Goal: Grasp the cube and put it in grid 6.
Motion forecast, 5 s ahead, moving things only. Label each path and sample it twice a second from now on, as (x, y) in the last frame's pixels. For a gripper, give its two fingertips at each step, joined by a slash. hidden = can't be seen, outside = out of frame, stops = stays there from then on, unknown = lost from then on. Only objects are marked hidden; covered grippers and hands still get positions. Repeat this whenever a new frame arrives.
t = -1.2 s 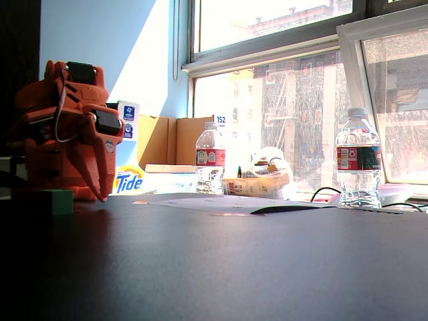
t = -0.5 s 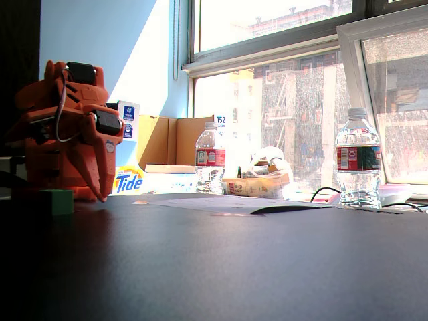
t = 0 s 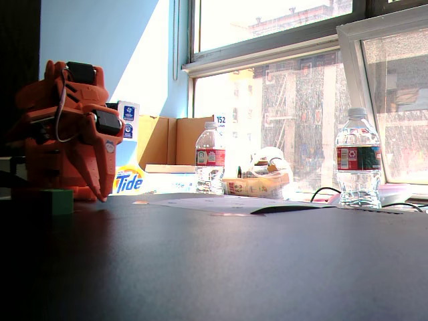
green cube: (57, 202) (57, 202) (57, 202) (57, 202) (57, 202) (57, 202) (57, 202) (56, 202) (54, 201) (58, 192) (113, 163)
orange robot gripper: (103, 201)/(106, 198) (92, 200)/(94, 196) (80, 196)/(92, 189) (76, 197)/(92, 188) (68, 191)/(84, 181) (66, 195)/(82, 185) (57, 196)/(74, 190) (47, 198)/(65, 194) (45, 200)/(58, 197) (50, 191)/(60, 187) (104, 160)/(119, 156)

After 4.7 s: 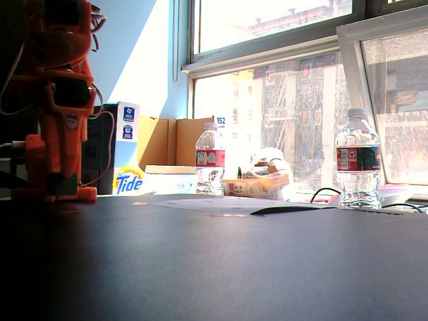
green cube: (64, 184) (145, 148) (213, 156) (207, 171) (201, 186) (196, 197) stops
orange robot gripper: (56, 183)/(67, 178) (136, 145)/(154, 141) (203, 152)/(223, 152) (199, 157)/(224, 157) (195, 161)/(225, 163) (183, 161)/(214, 163) (141, 144)/(157, 143) (107, 140)/(110, 137) (104, 184)/(107, 181) (109, 192)/(111, 187) (121, 195)/(124, 191)

